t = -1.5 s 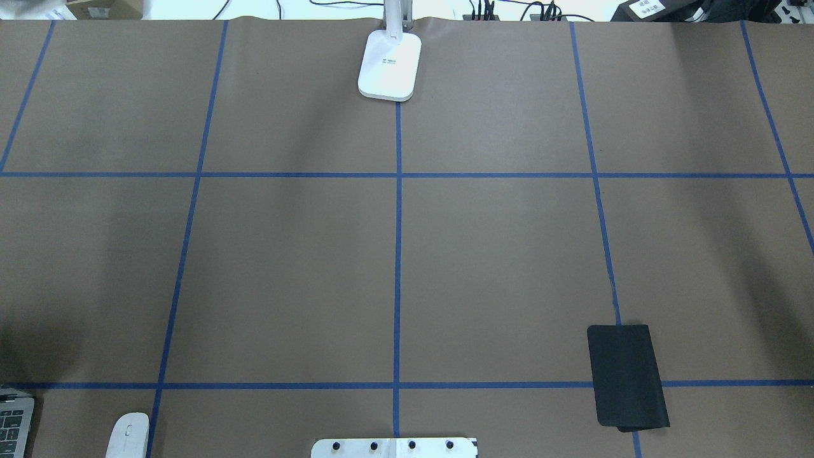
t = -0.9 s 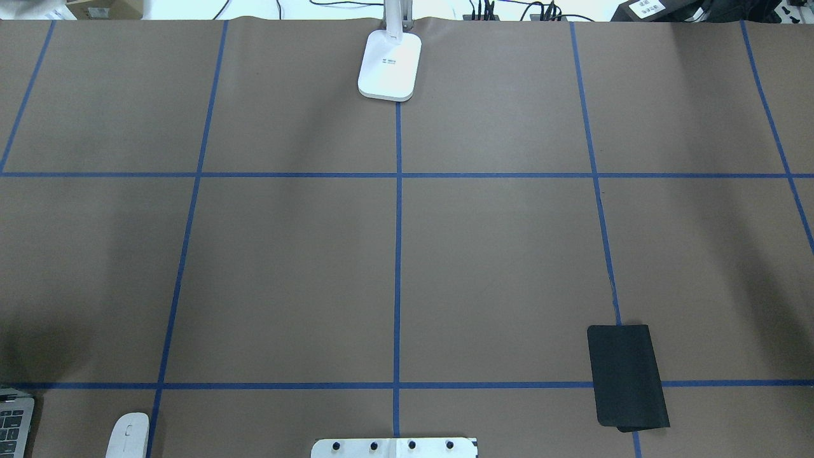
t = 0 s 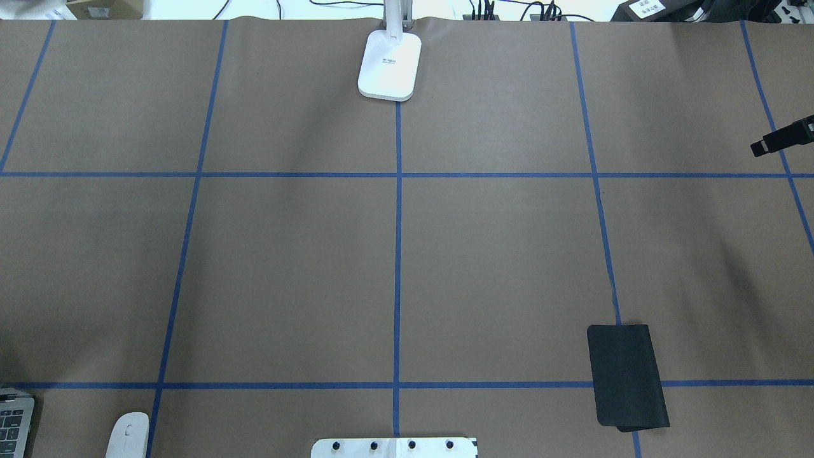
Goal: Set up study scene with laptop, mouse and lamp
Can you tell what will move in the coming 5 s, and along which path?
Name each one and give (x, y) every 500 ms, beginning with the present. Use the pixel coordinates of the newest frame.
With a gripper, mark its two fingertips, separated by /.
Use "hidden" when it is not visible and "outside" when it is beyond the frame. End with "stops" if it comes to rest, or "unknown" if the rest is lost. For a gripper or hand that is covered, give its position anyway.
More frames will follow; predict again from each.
robot's right gripper: (758, 149)/(802, 135) (749, 150)/(794, 138) (744, 155)/(788, 142) stops

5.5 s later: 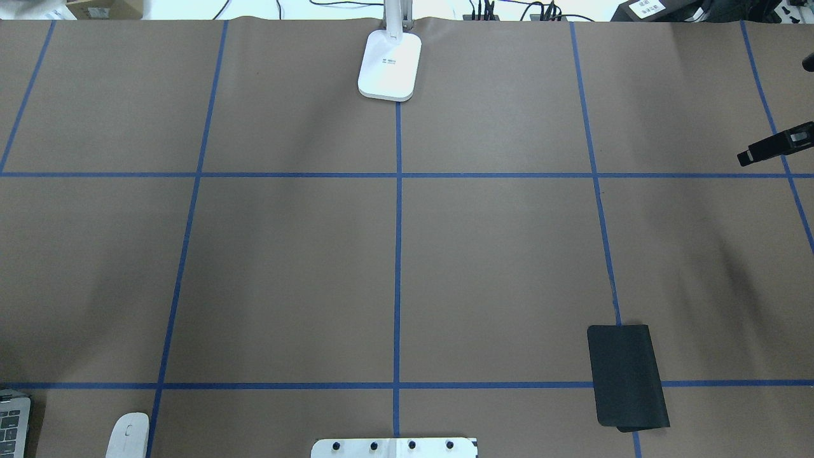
grey laptop: (13, 425) (16, 416) (24, 392) (32, 363) (67, 217) (136, 204) (195, 195) (233, 185) (256, 186) (266, 172) (272, 159)
robot's left gripper: outside outside outside outside outside (103, 126)/(102, 129) (177, 112)/(177, 115) (226, 103)/(226, 106) (257, 103)/(256, 106) (271, 86)/(270, 89) (278, 72)/(277, 75)
robot's right gripper: (743, 159)/(787, 147) (742, 159)/(786, 146) (743, 160)/(787, 148) (745, 163)/(789, 151) (745, 162)/(788, 151) (746, 167)/(790, 155) (751, 176)/(794, 165) stops

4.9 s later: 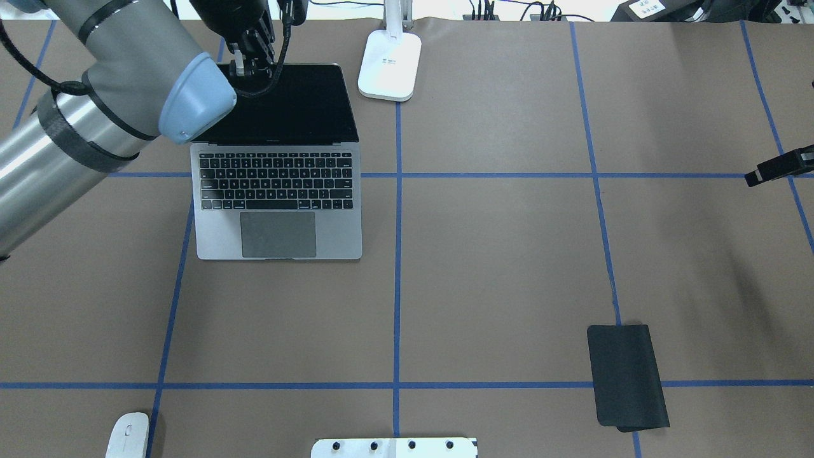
robot's left gripper: (277, 72)/(277, 75) (276, 74)/(276, 77) (278, 82)/(278, 84) (288, 93)/(288, 95) (288, 92)/(288, 97) (280, 75)/(282, 107) (226, 57)/(240, 103) (127, 126)/(158, 161) (47, 184)/(92, 208) (39, 200)/(86, 221) (39, 203)/(85, 225)
robot's right gripper: (750, 179)/(793, 170) (742, 173)/(784, 166) (735, 165)/(777, 161) (734, 164)/(777, 160) (734, 165)/(777, 160) (729, 166)/(771, 162) (701, 192)/(741, 186) (655, 266)/(697, 264) (649, 337)/(694, 331) (646, 368)/(691, 360) (634, 365)/(677, 358)

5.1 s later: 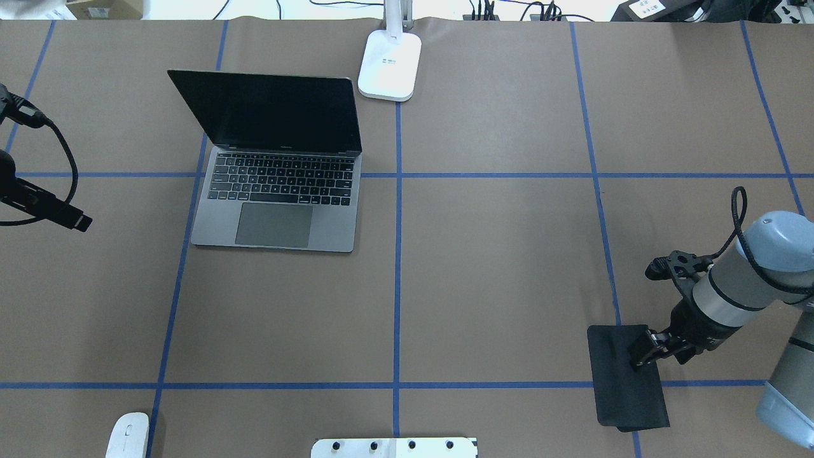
black mouse pad: (627, 377) (627, 377) (627, 377) (626, 378) (626, 378) (626, 378) (623, 357) (618, 322) (614, 286) (581, 239) (531, 184)
robot's left gripper: (39, 204)/(85, 226) (34, 205)/(79, 228) (33, 204)/(79, 227) (33, 204)/(79, 227) (33, 204)/(78, 227) (30, 206)/(75, 231) (30, 207)/(74, 232) (30, 207)/(74, 232) (24, 212)/(71, 233) (18, 239)/(71, 249) (41, 290)/(96, 293)
robot's right gripper: (633, 364)/(675, 357) (633, 364)/(668, 358) (643, 363)/(657, 361) (646, 362)/(657, 360) (645, 363)/(659, 361) (643, 364)/(661, 361) (651, 360)/(653, 359) (647, 332)/(649, 332) (638, 287)/(639, 286) (604, 219)/(606, 219) (545, 165)/(547, 165)

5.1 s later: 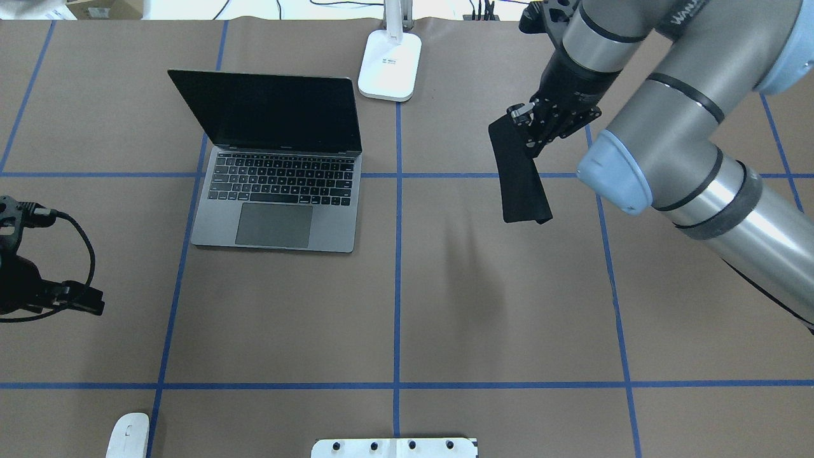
black mouse pad: (519, 170) (472, 139) (457, 186) (452, 210) stops
robot's left gripper: (42, 305)/(98, 307) (53, 357)/(110, 360) (67, 386)/(123, 391) (79, 415)/(135, 419) (87, 428)/(141, 433) (98, 428)/(150, 433) (98, 436)/(149, 441) (99, 441)/(150, 445) (105, 442)/(152, 446) (112, 447)/(149, 450) (115, 448)/(151, 451)
robot's right gripper: (529, 153)/(531, 153) (475, 113)/(477, 113) (464, 101)/(468, 100) (461, 108)/(496, 98) (449, 105)/(508, 88) (453, 106)/(511, 87) (453, 108)/(511, 88) (450, 112)/(507, 90) stops

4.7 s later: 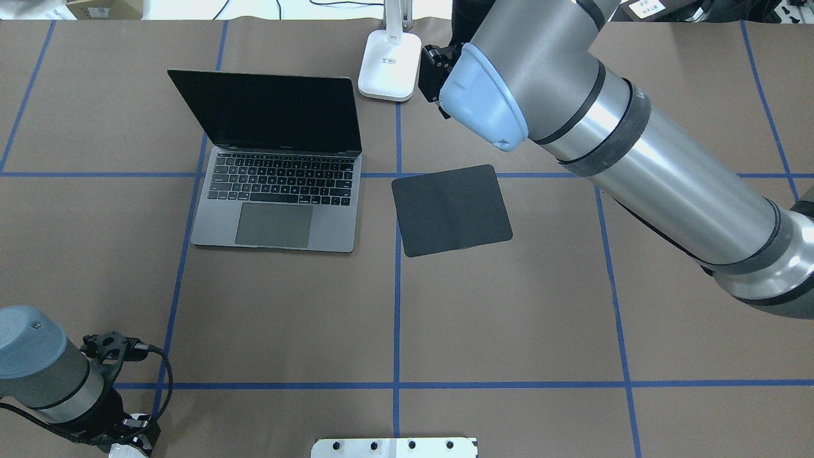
white computer mouse: (128, 440) (130, 447) (137, 449) (164, 398) (198, 335) (251, 261) (317, 217) (388, 204) (419, 197) (427, 191) (425, 191)
robot's left gripper: (113, 447)/(149, 450) (118, 451)/(153, 454) (123, 450)/(157, 453) (145, 396)/(177, 396) (186, 313)/(217, 310) (237, 249)/(269, 244) (298, 209)/(331, 202) (373, 197)/(407, 189) (413, 192)/(446, 186) (410, 185)/(442, 179) (404, 183)/(444, 175)
robot's right gripper: (447, 113)/(504, 90) (449, 116)/(506, 92) (450, 116)/(507, 93) (459, 123)/(515, 100) (477, 137)/(532, 114) (497, 143)/(549, 119) (531, 130)/(585, 109) (567, 117)/(624, 98) (583, 120)/(640, 102) stops

